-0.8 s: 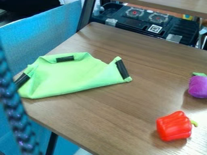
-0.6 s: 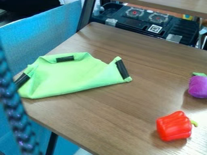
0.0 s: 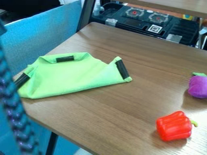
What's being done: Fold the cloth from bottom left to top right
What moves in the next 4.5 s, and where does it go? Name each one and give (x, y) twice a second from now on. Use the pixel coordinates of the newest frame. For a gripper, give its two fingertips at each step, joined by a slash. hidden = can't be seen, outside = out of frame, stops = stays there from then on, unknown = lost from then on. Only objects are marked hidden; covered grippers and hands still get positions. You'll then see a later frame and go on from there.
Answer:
green cloth: (70, 75) (70, 75) (70, 75) (70, 75) (70, 74) (69, 73) (71, 71) (79, 69) (87, 66) (93, 64)
robot gripper: outside outside (8, 90)/(15, 78) (18, 89)/(22, 76) (23, 83)/(26, 76) (22, 75)/(24, 71) (32, 67)/(34, 64) (60, 59)/(59, 55) (87, 50)/(85, 46) (109, 43)/(105, 39)

